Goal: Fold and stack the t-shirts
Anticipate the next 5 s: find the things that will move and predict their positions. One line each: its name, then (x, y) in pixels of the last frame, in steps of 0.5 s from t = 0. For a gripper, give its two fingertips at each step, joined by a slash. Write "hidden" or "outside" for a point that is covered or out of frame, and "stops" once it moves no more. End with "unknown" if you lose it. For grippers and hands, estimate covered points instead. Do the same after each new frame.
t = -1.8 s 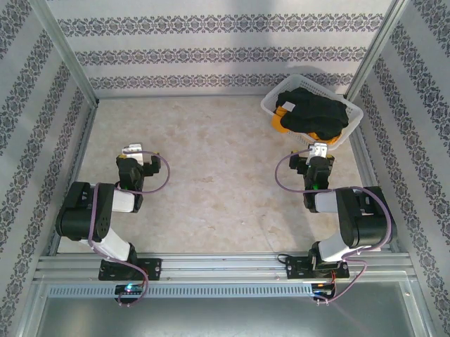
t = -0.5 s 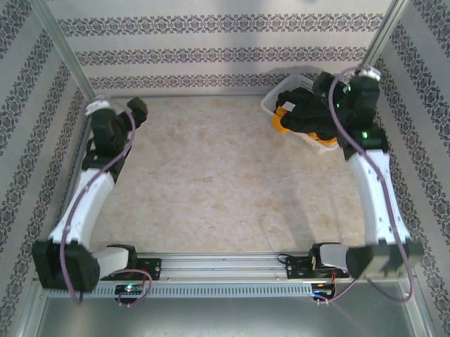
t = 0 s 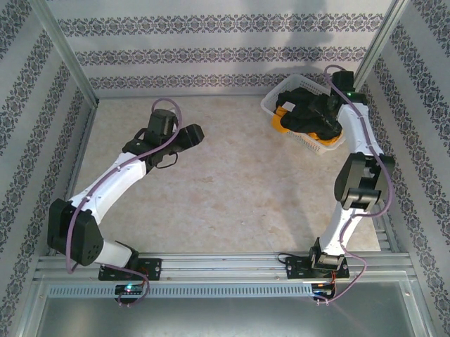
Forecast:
black t-shirt: (314, 114) (313, 113) (273, 136) (233, 158) (205, 174) (195, 180) (196, 178) (198, 175) stops
robot's left gripper: (185, 140)/(200, 133) (188, 139)/(196, 136) (185, 143)/(192, 139) (160, 140)/(168, 136) (128, 160)/(142, 151) (139, 191)/(150, 179) (140, 193)/(140, 193) (131, 181)/(136, 173) (135, 182)/(141, 171) (131, 197)/(138, 184) (114, 187)/(124, 171)
robot's right gripper: (316, 109)/(332, 123) (316, 112)/(318, 114) (324, 36)/(325, 36) (251, 37)/(252, 37) (179, 153)/(194, 152) (235, 195)/(250, 200) (248, 200)/(248, 200) (253, 158)/(264, 162) (201, 180)/(213, 181) (196, 200)/(203, 201) (206, 175)/(206, 175)

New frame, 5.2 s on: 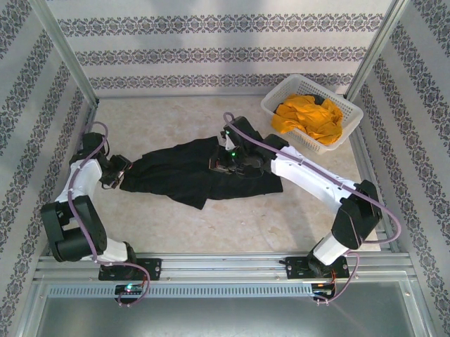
black t-shirt: (199, 173) (199, 173) (199, 173) (205, 177) (213, 183) (222, 182) (223, 178) (221, 176) (220, 174) (217, 171) (213, 169)
robot's left gripper: (120, 179)/(129, 167) (141, 162)/(153, 153) (144, 160)/(154, 153) (138, 159)/(149, 151) (161, 180)/(174, 174) (169, 178)/(169, 178) (159, 170)/(159, 170) (156, 161)/(166, 156) (210, 195)/(227, 204) (229, 196)/(230, 197) (196, 167)/(196, 167)
robot's right gripper: (211, 168)/(212, 168) (202, 177)/(215, 179) (207, 180)/(209, 180) (228, 176)/(228, 176) (264, 198)/(264, 198) (276, 192)/(277, 192) (284, 188)/(285, 188) (272, 179)/(272, 179) (264, 169)/(265, 170) (263, 165)/(263, 165) (242, 154)/(243, 155)

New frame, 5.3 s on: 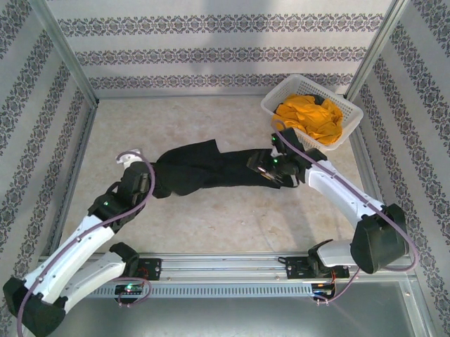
black t-shirt: (210, 168) (210, 173) (209, 173) (207, 164) (203, 148) (197, 150) (196, 157) (193, 159) (193, 159) (193, 159) (197, 160)
robot's left gripper: (149, 168)/(149, 168) (146, 178)/(146, 178) (146, 178)/(147, 178) (143, 156)/(143, 156) (109, 127)/(109, 127) (109, 86)/(109, 86) (118, 117)/(130, 106) (122, 189)/(132, 179) (127, 198)/(136, 188) (127, 193)/(135, 185) (127, 194)/(136, 185)
robot's right gripper: (251, 166)/(262, 173) (273, 185)/(287, 193) (277, 187)/(277, 187) (281, 154)/(282, 155) (315, 120)/(316, 120) (302, 77)/(302, 77) (257, 95)/(266, 100) (264, 170)/(271, 175) (270, 194)/(278, 199) (272, 197)/(272, 197) (294, 178)/(294, 179)

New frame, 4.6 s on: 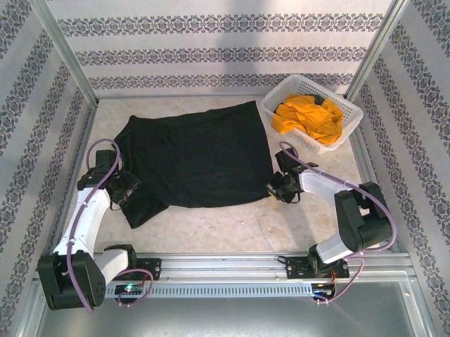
black t-shirt: (193, 159) (198, 160) (203, 160) (205, 160) (204, 152) (194, 139) (192, 144) (175, 101) (177, 104) (189, 136) (189, 143)
robot's left gripper: (128, 193)/(135, 184) (128, 198)/(136, 189) (133, 211)/(142, 202) (139, 215)/(145, 209) (137, 192)/(137, 192) (99, 120)/(99, 119) (55, 88)/(55, 88) (75, 68)/(75, 68) (64, 95)/(64, 94) (117, 197)/(123, 184) (130, 203)/(134, 195)
robot's right gripper: (272, 193)/(273, 194) (296, 178)/(297, 178) (295, 175)/(296, 175) (295, 175)/(296, 175) (289, 170)/(290, 170) (304, 97)/(305, 97) (314, 61)/(314, 61) (264, 34)/(264, 35) (284, 74)/(285, 74) (283, 161)/(293, 171) (265, 166)/(273, 171)

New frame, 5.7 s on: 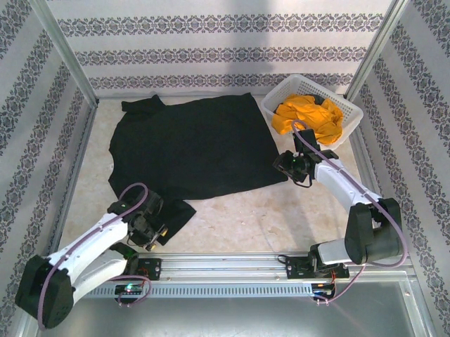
black t-shirt: (190, 153) (189, 153) (189, 154) (189, 154) (189, 154) (188, 154) (190, 167) (192, 163) (191, 156) stops
robot's left gripper: (155, 244)/(162, 235) (148, 233)/(148, 232) (138, 230)/(138, 230) (138, 230)/(138, 230) (138, 230)/(138, 230) (134, 225)/(135, 225) (123, 229)/(123, 229) (131, 192)/(131, 192) (132, 162)/(132, 162) (128, 155)/(128, 155) (124, 158)/(124, 158)
robot's right gripper: (278, 166)/(287, 172) (281, 177)/(290, 184) (282, 184)/(289, 189) (281, 179)/(287, 183) (280, 181)/(286, 186) (279, 183)/(280, 183) (283, 200)/(284, 200) (281, 180)/(281, 180) (274, 158)/(275, 158) (275, 153)/(275, 153) (274, 153)/(274, 153)

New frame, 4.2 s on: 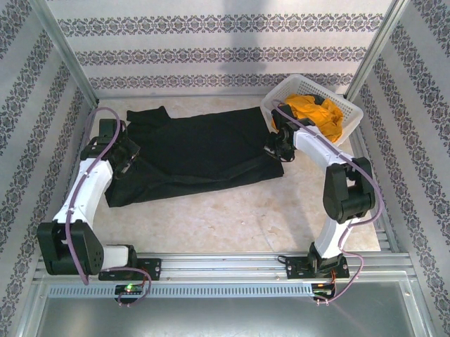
black t-shirt: (191, 154) (191, 153) (191, 153) (191, 153) (191, 153) (192, 159) (194, 172) (195, 179) stops
robot's left gripper: (132, 155)/(132, 155) (125, 156)/(125, 156) (125, 159)/(125, 159) (109, 165)/(118, 153) (122, 193)/(124, 187) (131, 193)/(133, 188) (127, 214)/(129, 208) (138, 195)/(142, 183) (148, 207)/(152, 195) (150, 200)/(151, 197) (158, 175)/(159, 175)
robot's right gripper: (273, 154)/(273, 154) (275, 154)/(275, 154) (273, 153)/(274, 153) (273, 149)/(284, 156) (273, 167)/(277, 170) (262, 170)/(268, 172) (274, 204)/(281, 207) (251, 174)/(261, 180) (234, 167)/(243, 173) stops

